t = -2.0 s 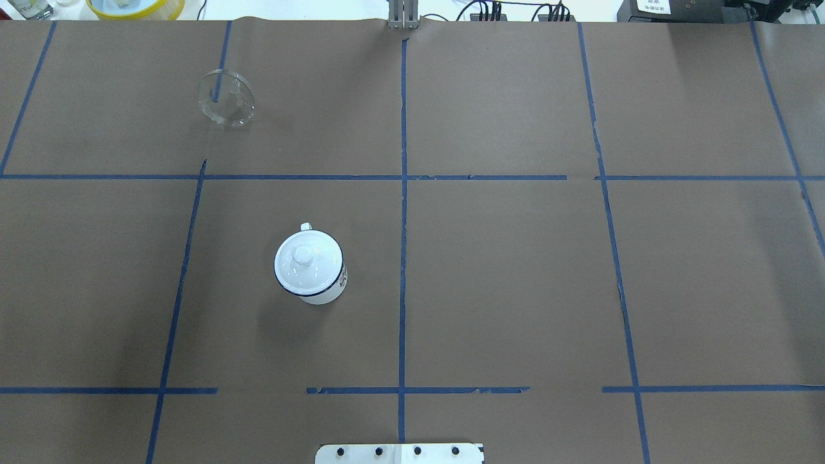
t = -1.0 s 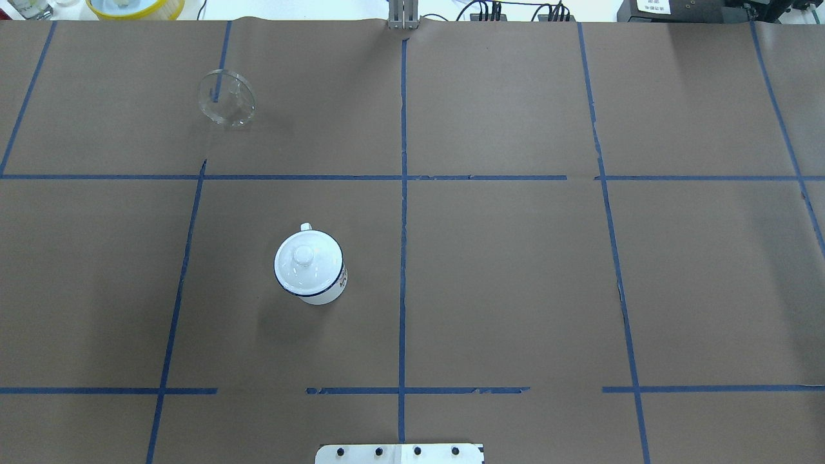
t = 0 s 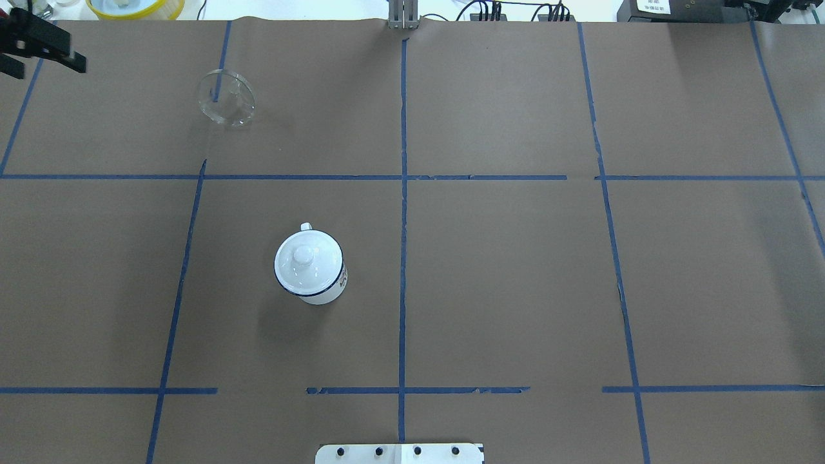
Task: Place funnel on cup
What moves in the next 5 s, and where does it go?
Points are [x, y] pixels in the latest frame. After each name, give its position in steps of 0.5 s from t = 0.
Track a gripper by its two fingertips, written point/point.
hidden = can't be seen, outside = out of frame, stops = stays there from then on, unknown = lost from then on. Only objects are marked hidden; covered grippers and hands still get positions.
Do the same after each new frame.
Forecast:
white round lid with knob: [308, 262] [308, 262] [308, 262] [308, 262] [308, 262] [308, 262] [308, 262] [308, 262] [308, 262] [309, 262] [288, 260]
robot's left gripper: [30, 75]/[87, 69] [195, 166]/[249, 150] [258, 232]/[314, 217] [269, 256]/[324, 241] [275, 257]/[329, 243] [278, 255]/[331, 241] [277, 254]/[330, 241] [282, 253]/[326, 242] [282, 254]/[325, 244] [294, 253]/[316, 248] [288, 241]/[309, 236]

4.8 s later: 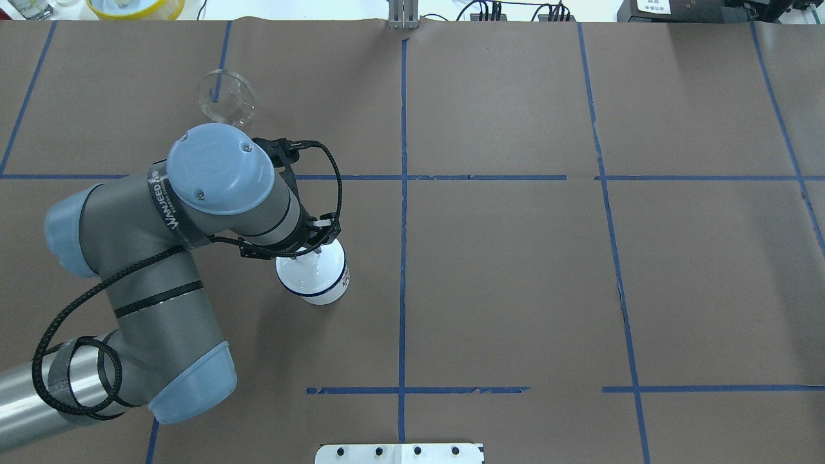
white round lid with knob: [311, 262] [263, 258] [216, 255] [227, 264] [234, 277] [236, 282] stops
robot's left gripper: [295, 252]/[316, 247] [260, 219]/[283, 214] [181, 241]/[205, 238] [213, 256]/[232, 253] [220, 270]/[238, 268] [221, 274]/[239, 272] [216, 272]/[249, 268] [209, 216]/[255, 195] [226, 165]/[248, 121] [236, 131]/[234, 84] [220, 112]/[215, 67]

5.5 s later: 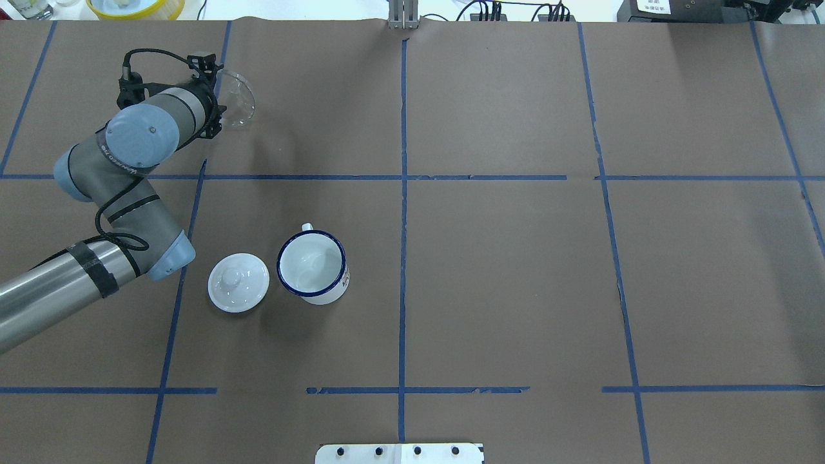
clear glass funnel: [227, 99] [226, 99] [223, 94] [229, 65] [238, 68] [243, 87] [255, 159] [277, 209] [299, 248] [307, 257] [308, 258]
robot's left gripper: [221, 106]/[218, 67] [220, 88]/[218, 65] [216, 71]/[215, 69] [216, 38]/[216, 37] [242, 24]/[242, 22] [257, 48]/[259, 45] [283, 132]/[285, 131] [315, 205]/[317, 204] [328, 236]/[330, 235] stops

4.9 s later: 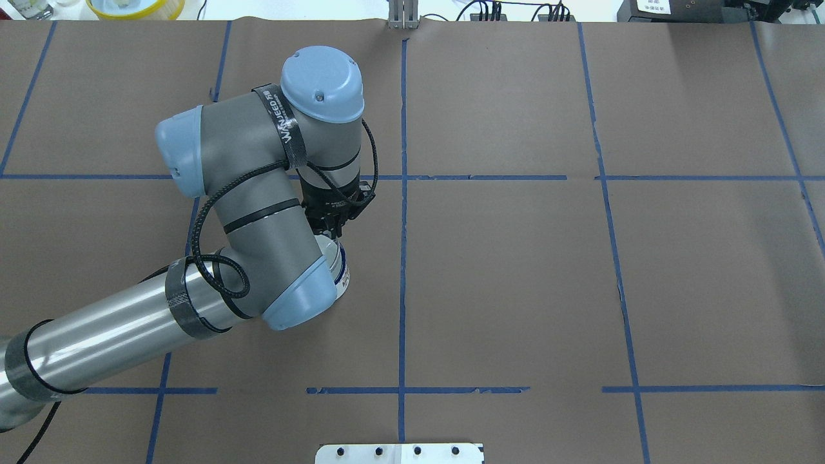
robot's left gripper: [332, 235]/[334, 234] [333, 234]/[336, 232] [303, 237]/[350, 218] [209, 198]/[269, 185] [39, 153]/[98, 156] outside outside outside outside outside outside

